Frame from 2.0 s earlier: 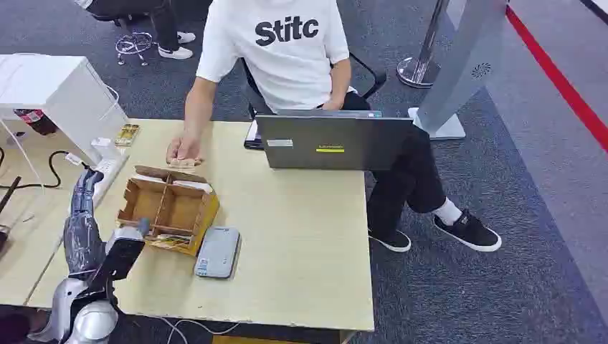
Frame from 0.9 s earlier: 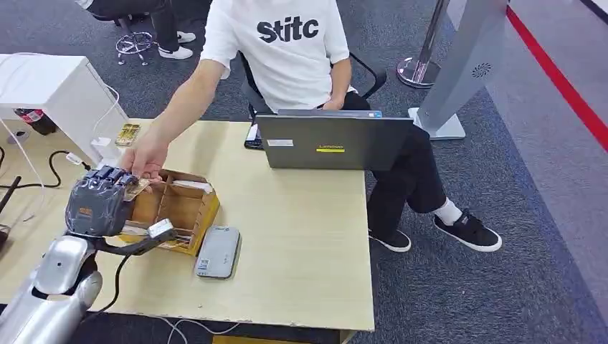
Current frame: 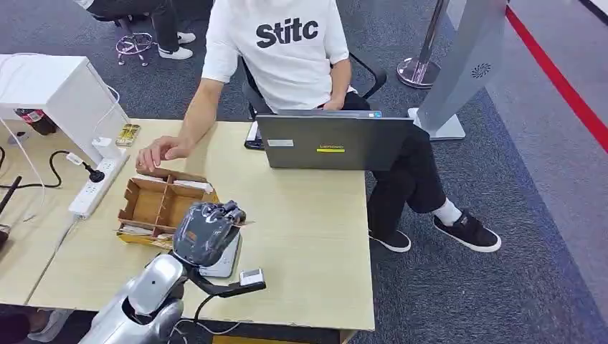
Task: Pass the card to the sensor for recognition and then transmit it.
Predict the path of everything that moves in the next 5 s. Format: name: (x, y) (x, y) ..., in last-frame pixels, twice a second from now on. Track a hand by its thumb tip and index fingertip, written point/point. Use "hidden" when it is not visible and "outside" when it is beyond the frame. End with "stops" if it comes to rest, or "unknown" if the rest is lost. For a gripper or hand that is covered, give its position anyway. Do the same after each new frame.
tan printed card: (237, 224) hidden hidden (230, 235) (233, 230) hidden hidden hidden (243, 172) stops
five-fingered robot hand: (235, 229)/(241, 216) (244, 238)/(252, 224) (231, 235)/(237, 220) (232, 241)/(239, 227) (225, 221)/(231, 206) (212, 207)/(219, 187) (213, 233)/(223, 200) (215, 259)/(227, 213) (207, 274)/(221, 222) (184, 272)/(198, 224) (166, 270)/(180, 225)
human hand on the left: (167, 157)/(153, 166) (168, 159)/(157, 167) (169, 160)/(159, 168) (170, 160)/(160, 168) (191, 163)/(175, 171) (225, 169)/(202, 177) (233, 173)/(217, 182) (241, 178)/(231, 186) (234, 179)/(225, 186) (206, 174)/(190, 179) (182, 170)/(162, 174)

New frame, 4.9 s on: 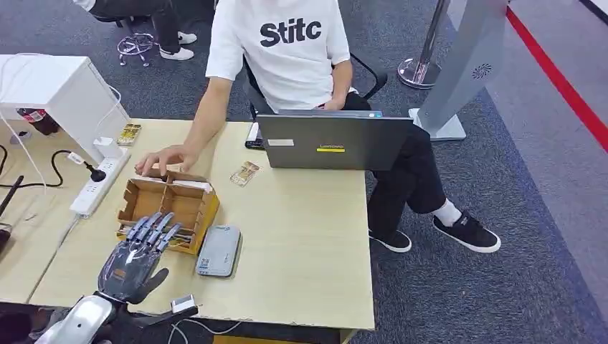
five-fingered robot hand: (166, 271)/(180, 225) (167, 268)/(180, 223) (167, 261)/(177, 219) (160, 242)/(167, 212) (153, 223)/(157, 205) (149, 202)/(152, 187) (162, 208)/(163, 176) (177, 222)/(177, 173) (176, 224)/(177, 174) (176, 228)/(180, 179) (193, 234)/(198, 184)
human hand on the left: (182, 170)/(162, 174) (182, 171)/(162, 174) (181, 171)/(162, 175) (180, 171)/(162, 175) (179, 171)/(162, 175) (178, 171)/(162, 175) (177, 166)/(162, 171) (177, 180)/(162, 189) (177, 210)/(158, 227) (175, 203)/(152, 224) (170, 177)/(151, 183)

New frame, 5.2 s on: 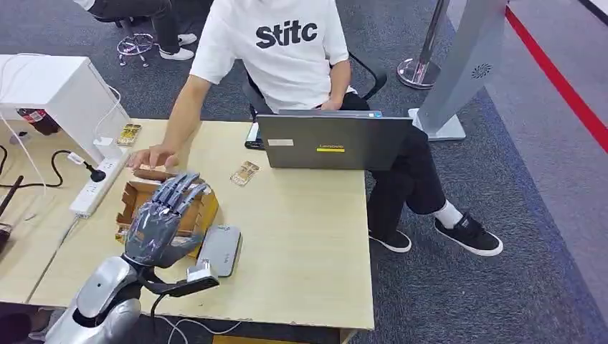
yellow printed card: hidden hidden hidden (174, 239) (174, 239) (172, 239) (171, 239) (168, 238) (137, 185) hidden hidden
five-fingered robot hand: (200, 236)/(205, 186) (205, 261)/(217, 212) (192, 262)/(206, 214) (178, 270)/(194, 222) (173, 270)/(188, 223) (167, 261)/(180, 226) (162, 250)/(172, 231) (160, 242)/(167, 229) (130, 190)/(135, 173) (109, 158)/(86, 133) (108, 158)/(40, 124)
human hand on the left: (168, 167)/(151, 167) (174, 172)/(154, 174) (174, 172)/(154, 174) (174, 172)/(154, 174) (174, 172)/(154, 174) (173, 172)/(154, 174) (173, 173)/(153, 174) (173, 173)/(153, 174) (165, 162)/(143, 164) (184, 158)/(164, 162) (224, 163)/(212, 170)

